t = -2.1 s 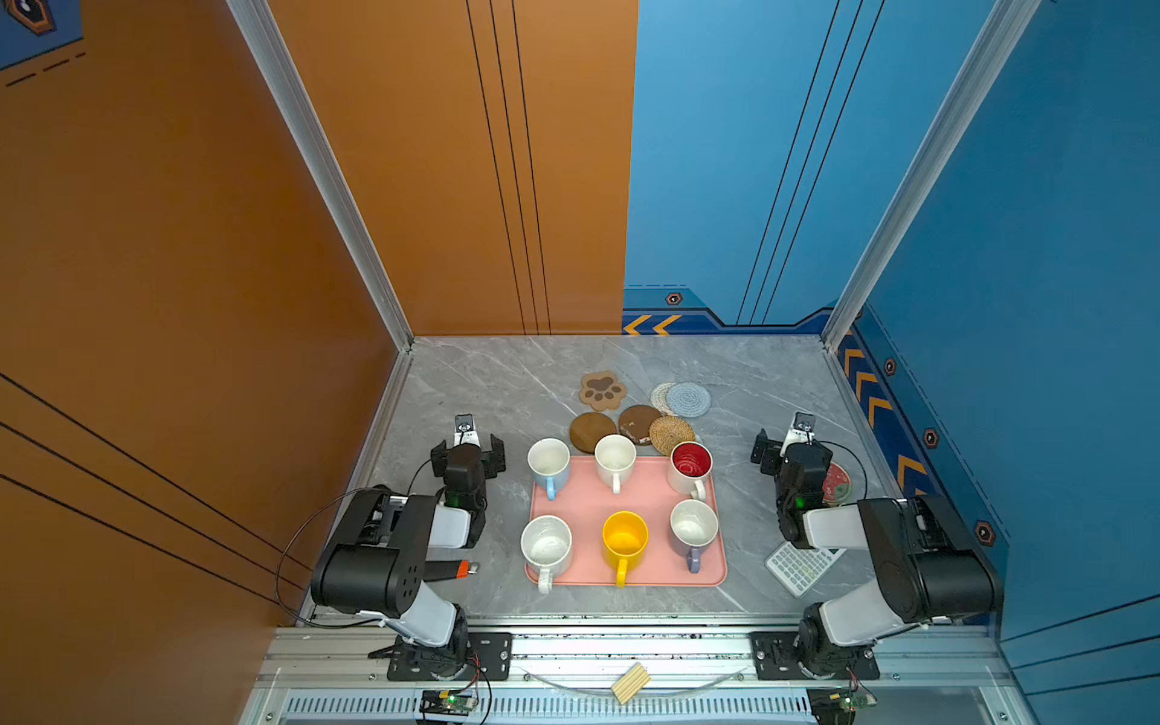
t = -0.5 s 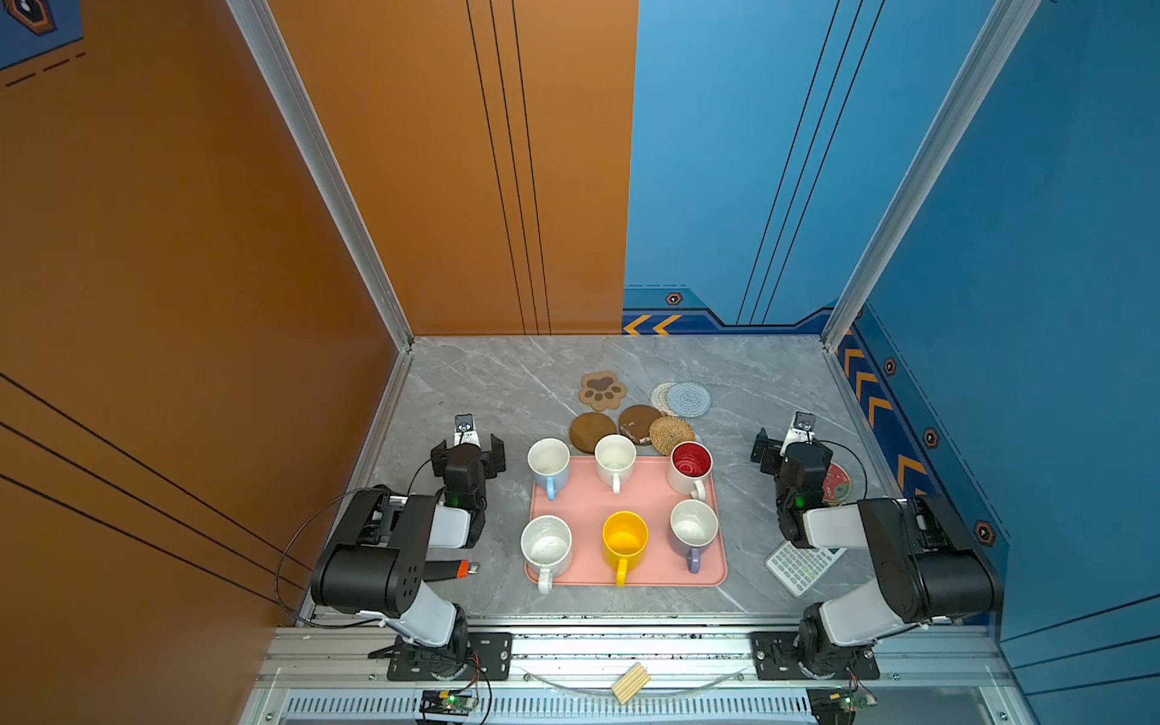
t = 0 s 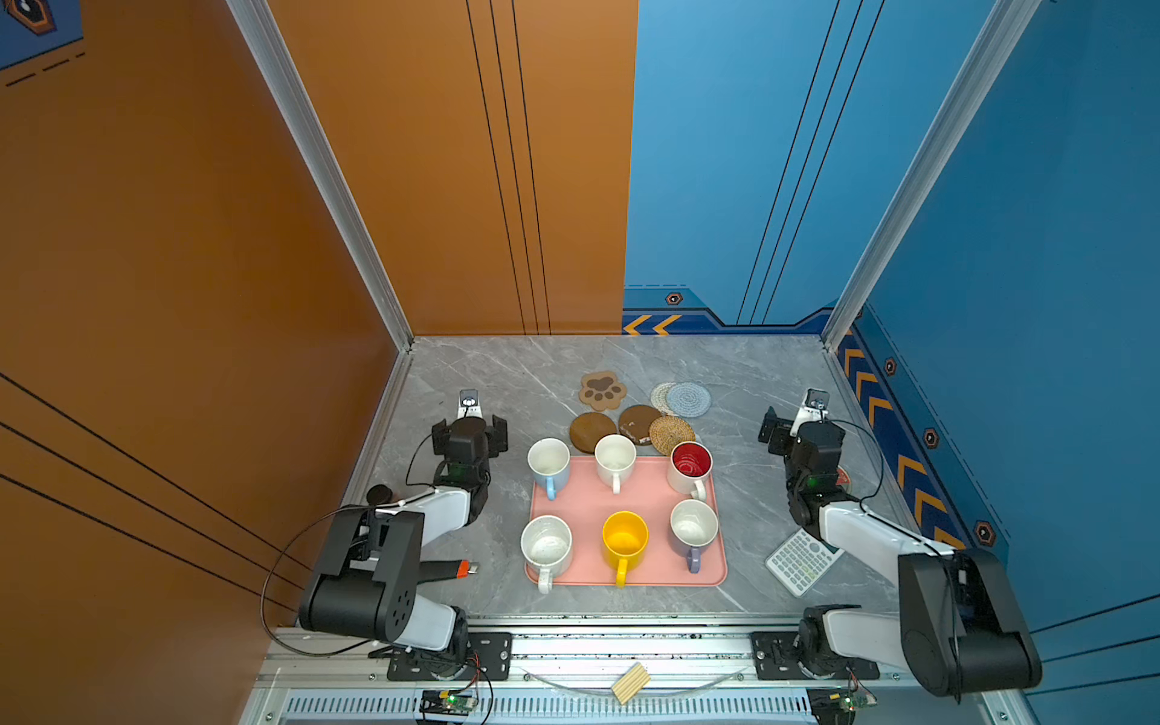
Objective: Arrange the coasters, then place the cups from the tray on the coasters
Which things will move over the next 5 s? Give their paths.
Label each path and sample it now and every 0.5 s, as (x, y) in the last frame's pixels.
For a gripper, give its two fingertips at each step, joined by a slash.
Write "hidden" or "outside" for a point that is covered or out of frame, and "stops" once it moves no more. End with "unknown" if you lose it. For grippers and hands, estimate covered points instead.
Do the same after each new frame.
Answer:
robot's left gripper: (448, 421)/(493, 418) (462, 386)/(501, 387) (484, 401)/(519, 397) (483, 412)/(515, 402) (488, 425)/(518, 414) (490, 428)/(519, 416) (487, 429)/(516, 417) (484, 435)/(515, 424) stops
robot's right gripper: (773, 410)/(820, 419) (760, 396)/(808, 402) (747, 390)/(790, 396) (731, 411)/(767, 420) (729, 414)/(756, 425) (726, 415)/(746, 426) (720, 405)/(739, 416) (721, 395)/(736, 406) (714, 395)/(726, 405) (707, 393)/(717, 403) (704, 396)/(711, 404)

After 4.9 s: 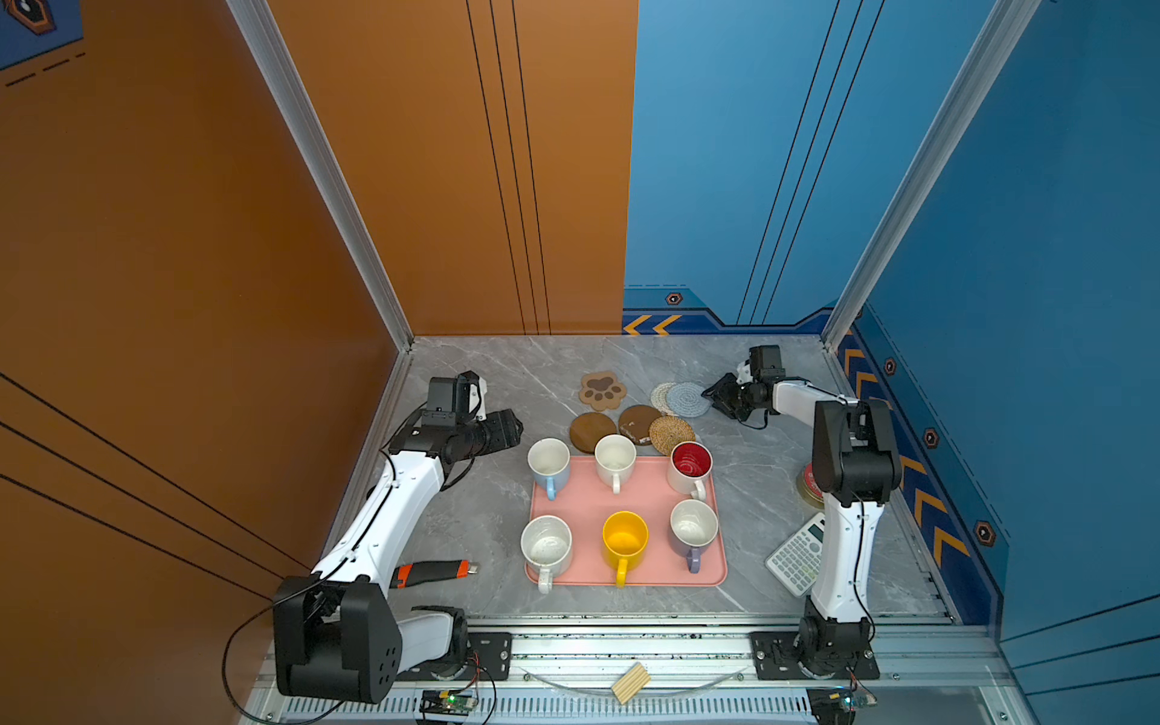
light blue round coaster: (687, 399) (687, 399) (683, 397) (699, 401) (714, 405) (728, 411) (731, 426) stops
robot's left gripper: (492, 437)/(522, 428) (493, 437)/(524, 428) (493, 437)/(524, 429) (493, 436)/(525, 429) (496, 437)/(528, 429) (500, 439)/(532, 433) (503, 440)/(535, 434) (518, 408)/(551, 406) (561, 388)/(595, 396) (587, 413)/(618, 427) (586, 418)/(616, 433)
robot's right gripper: (704, 395)/(712, 404) (704, 400)/(707, 403) (703, 402)/(703, 402) (703, 396)/(703, 396) (725, 388)/(725, 388) (750, 413)/(750, 413) (752, 431)/(761, 439) (757, 423)/(773, 436) (754, 403)/(774, 417) stops

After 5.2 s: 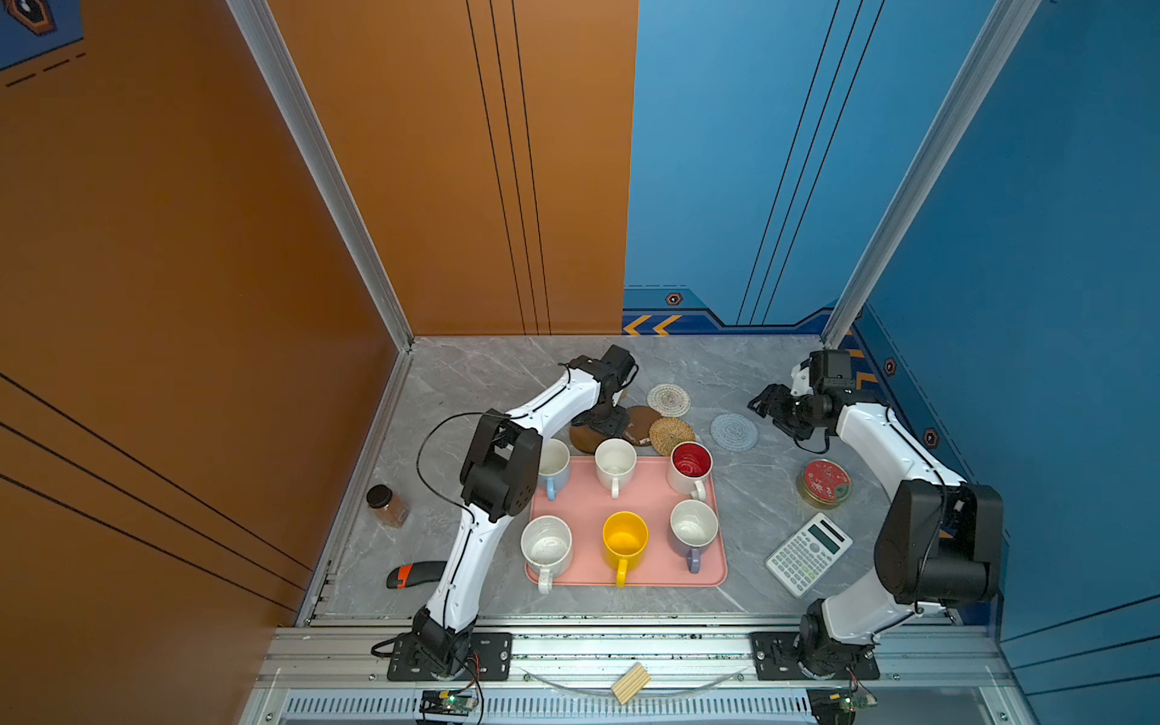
plain brown wooden coaster: (591, 431) (591, 431) (584, 430) (569, 426) (551, 420) (543, 419) (542, 419) (542, 419) (542, 419) (543, 416) (545, 408)
robot's left gripper: (586, 420)/(616, 435) (587, 422)/(616, 437) (580, 421)/(610, 436) (564, 416)/(593, 428) (544, 403)/(573, 414) (534, 388)/(565, 398) (509, 369)/(541, 374) (489, 438)/(517, 439) (499, 449)/(526, 447) (513, 446)/(540, 444) (517, 435)/(544, 432)

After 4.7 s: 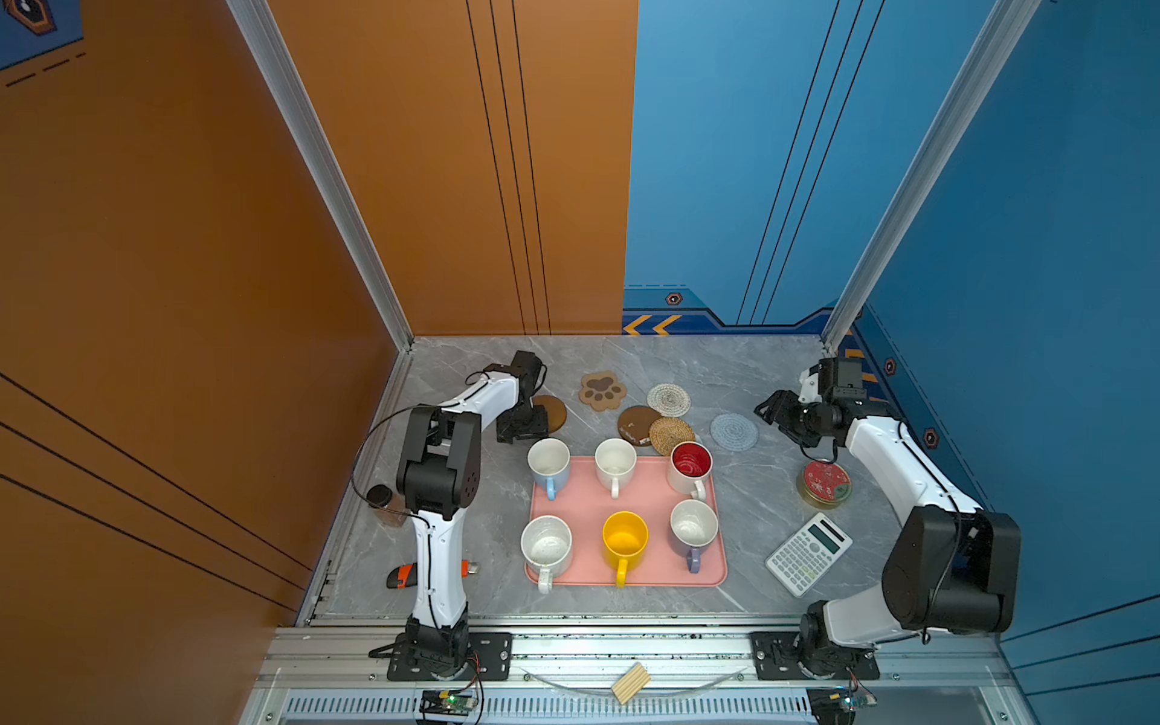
robot's left gripper: (516, 441)/(542, 438) (515, 433)/(542, 429) (516, 407)/(544, 403) (565, 365)/(594, 366) (583, 379)/(610, 380) (588, 388)/(611, 389) (588, 391)/(609, 393) (579, 398)/(598, 400) (584, 379)/(605, 381) (600, 377)/(624, 378) (605, 388)/(629, 390)
robot's right gripper: (758, 411)/(779, 426) (758, 412)/(779, 426) (752, 411)/(773, 425) (738, 408)/(758, 423) (739, 418)/(758, 434) stops

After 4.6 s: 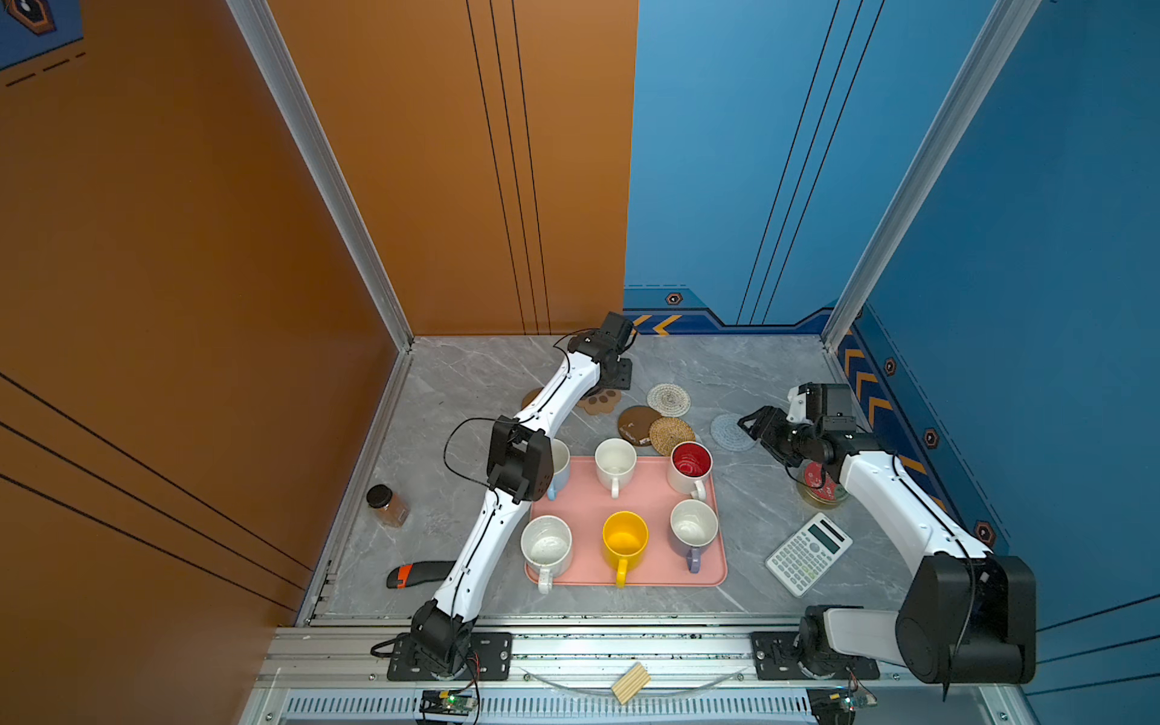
paw-shaped cork coaster: (596, 395) (592, 396) (587, 398) (583, 399) (582, 399) (582, 399) (582, 399) (581, 399) (578, 403) (576, 406) (572, 411)
robot's left gripper: (602, 379)/(626, 381) (605, 390)/(629, 393) (602, 394)/(625, 397) (583, 399)/(605, 402) (578, 409)/(599, 412) (587, 376)/(610, 377) (584, 382)/(605, 382) (585, 379)/(605, 378) (584, 383)/(601, 383) (582, 394)/(596, 395) (577, 402)/(591, 404)

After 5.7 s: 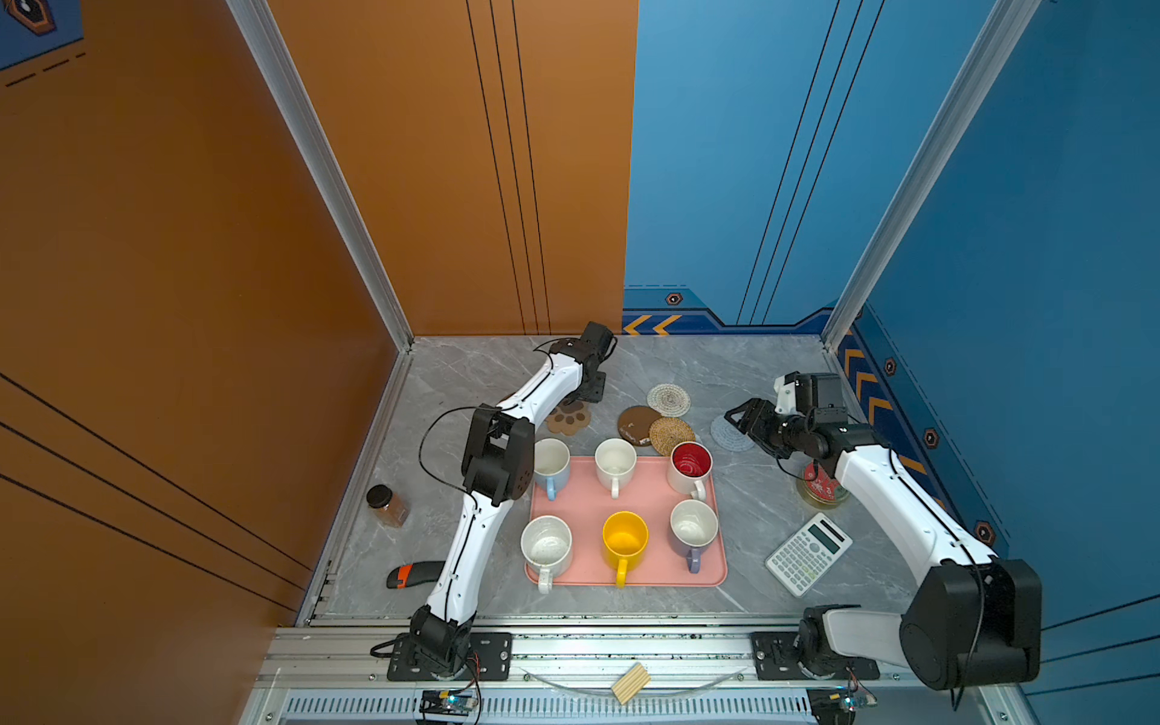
woven rattan coaster: (672, 435) (672, 435) (672, 435) (672, 435) (677, 434) (687, 431) (698, 430) stops
robot's left gripper: (572, 391)/(590, 394) (611, 383)/(628, 388) (632, 400)/(646, 405) (629, 408)/(644, 413) (628, 410)/(643, 415) (633, 410)/(651, 416) (638, 415)/(663, 427) (638, 415)/(663, 430) stops
robot's right gripper: (728, 416)/(747, 432) (720, 394)/(724, 397) (689, 407)/(696, 409) (670, 434)/(677, 436) (679, 433)/(684, 435) (692, 430)/(695, 431) (701, 427)/(704, 429) stops

